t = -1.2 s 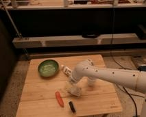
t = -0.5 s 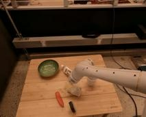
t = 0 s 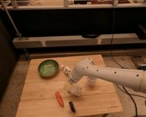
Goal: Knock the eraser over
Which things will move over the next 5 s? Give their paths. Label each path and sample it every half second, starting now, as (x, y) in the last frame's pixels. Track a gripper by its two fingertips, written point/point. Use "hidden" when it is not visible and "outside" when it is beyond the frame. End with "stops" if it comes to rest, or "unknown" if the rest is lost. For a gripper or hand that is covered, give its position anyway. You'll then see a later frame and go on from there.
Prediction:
robot's right gripper: (70, 78)/(65, 89) (70, 78)/(64, 89) (69, 77)/(63, 89) (68, 78)/(62, 90) (68, 79)/(62, 91) (68, 80)/(61, 93) (67, 81)/(61, 95) (67, 84)/(60, 98) (67, 88)/(60, 103) (70, 93)/(68, 97) (79, 95)/(79, 96)

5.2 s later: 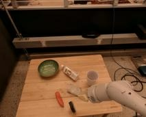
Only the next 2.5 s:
robot's right gripper: (80, 95)/(80, 96) (80, 97)/(79, 98) (80, 98)/(80, 98) (79, 99)/(79, 100) (77, 104)/(76, 105) (76, 107)/(75, 108)

